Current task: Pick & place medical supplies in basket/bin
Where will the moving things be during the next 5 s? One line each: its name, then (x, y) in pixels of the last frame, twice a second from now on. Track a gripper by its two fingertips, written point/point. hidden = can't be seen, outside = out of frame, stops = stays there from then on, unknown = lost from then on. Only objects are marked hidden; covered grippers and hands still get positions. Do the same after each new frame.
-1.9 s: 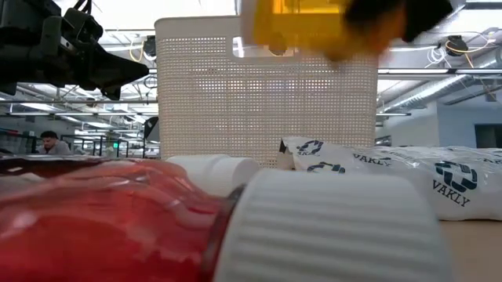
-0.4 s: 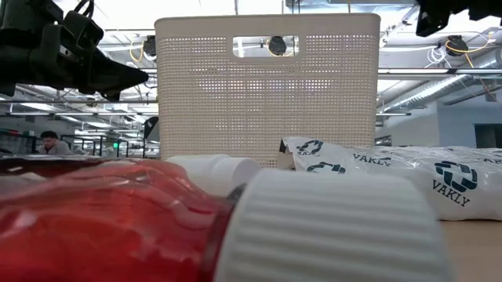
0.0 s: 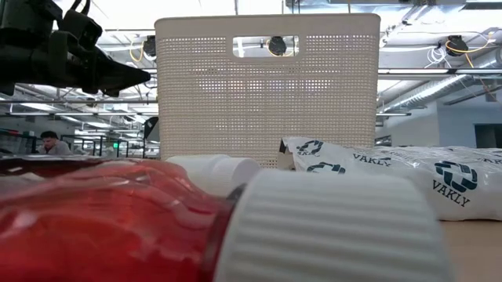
robot's left gripper: (150, 74)/(148, 73) (150, 73)/(149, 72) (150, 75)/(148, 74) (150, 80)/(149, 79) (150, 82)/(148, 81) (150, 82)/(148, 81) (150, 82)/(148, 81) (150, 82)/(148, 81) (149, 84)/(148, 83) (150, 86)/(149, 85) (149, 80)/(147, 78)
robot's right gripper: outside outside (267, 84)/(266, 84) (261, 122)/(258, 120) (263, 150)/(257, 147) (264, 156)/(259, 154) (265, 140)/(262, 134) (294, 2)/(289, 7) (353, 1)/(353, 1) (371, 22)/(371, 22) (372, 35)/(372, 35)

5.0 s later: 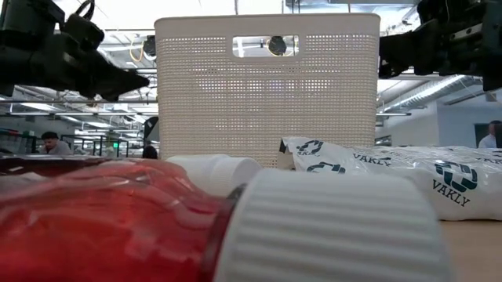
small white pill bottle: (210, 176) (210, 176) (210, 176) (210, 176) (210, 176) (210, 176) (209, 167) (206, 145) hidden (148, 9) (190, 12)
robot's left gripper: (149, 80)/(147, 78) outside outside (178, 19)/outside (221, 90)/(139, 75) (235, 177)/(162, 191) (217, 189)/(172, 197) (191, 62)/(152, 55) outside (140, 44)/(137, 40) (144, 20)/(142, 11)

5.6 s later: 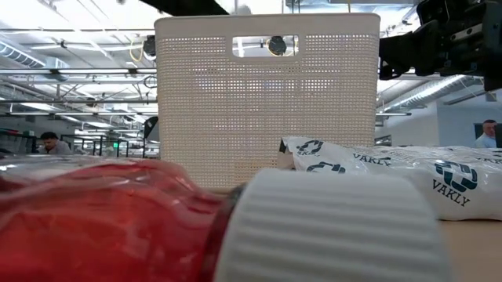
robot's left gripper: (232, 29)/(234, 23) (278, 101)/(278, 96) (270, 129)/(266, 124) (243, 143)/(232, 140) (239, 147)/(224, 143) (236, 165)/(221, 162) (240, 110)/(217, 106) (188, 1)/outside (164, 67)/(164, 67) (153, 83)/(153, 83) (151, 44)/(151, 44)
robot's right gripper: (373, 37)/(373, 37) (373, 44)/(373, 44) (373, 49)/(373, 49) (373, 51)/(373, 51) (373, 51)/(373, 51) (373, 51)/(373, 51) (373, 51)/(373, 51) (373, 51)/(373, 51) (373, 51)/(373, 51) (372, 51)/(372, 51) (368, 52)/(368, 52)

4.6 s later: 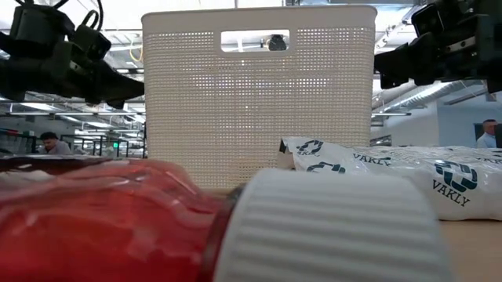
robot's left gripper: (152, 86)/(151, 86) (143, 35)/(143, 35) (129, 56)/(129, 56) (130, 64)/(129, 63) stops
robot's right gripper: (369, 52)/(369, 52) (368, 52)/(368, 52) (368, 56)/(368, 56) (370, 32)/(370, 32) outside outside (472, 58)/(456, 78) (480, 119)/(477, 151) (470, 122)/(465, 155) (464, 148)/(460, 172) (454, 124)/(454, 125)

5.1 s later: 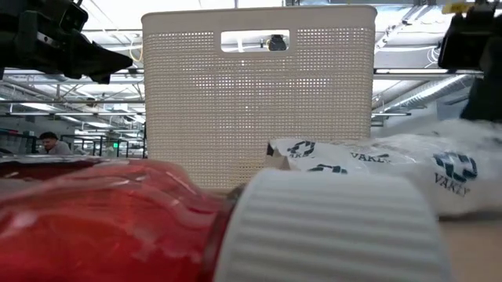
white Vakly plastic package: (406, 170) (420, 131) (450, 172) (460, 179) (460, 179) (460, 179) (459, 179) (455, 179) (450, 179) (450, 174) (456, 146)
robot's right gripper: (451, 106)/(451, 106) (447, 34)/(447, 34) outside outside outside outside outside outside outside outside outside

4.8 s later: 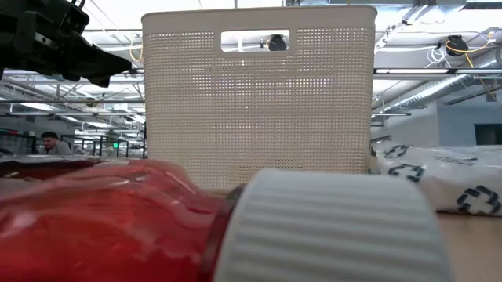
white Vakly plastic package: (451, 178) (465, 99) (457, 33) hidden hidden (289, 38) (282, 88) (278, 102) hidden hidden hidden
robot's left gripper: (130, 65)/(128, 63) (130, 65)/(128, 63) (130, 65)/(128, 63) (130, 66)/(127, 65) (132, 70)/(129, 68) (132, 71)/(130, 69) (133, 71)/(130, 70) (132, 75)/(130, 74) (133, 77)/(130, 76) stops
robot's right gripper: outside outside outside outside outside outside (287, 35)/(287, 35) (303, 22)/(303, 22) (282, 49)/(282, 49) (268, 77)/(268, 77) (268, 105)/(268, 105)

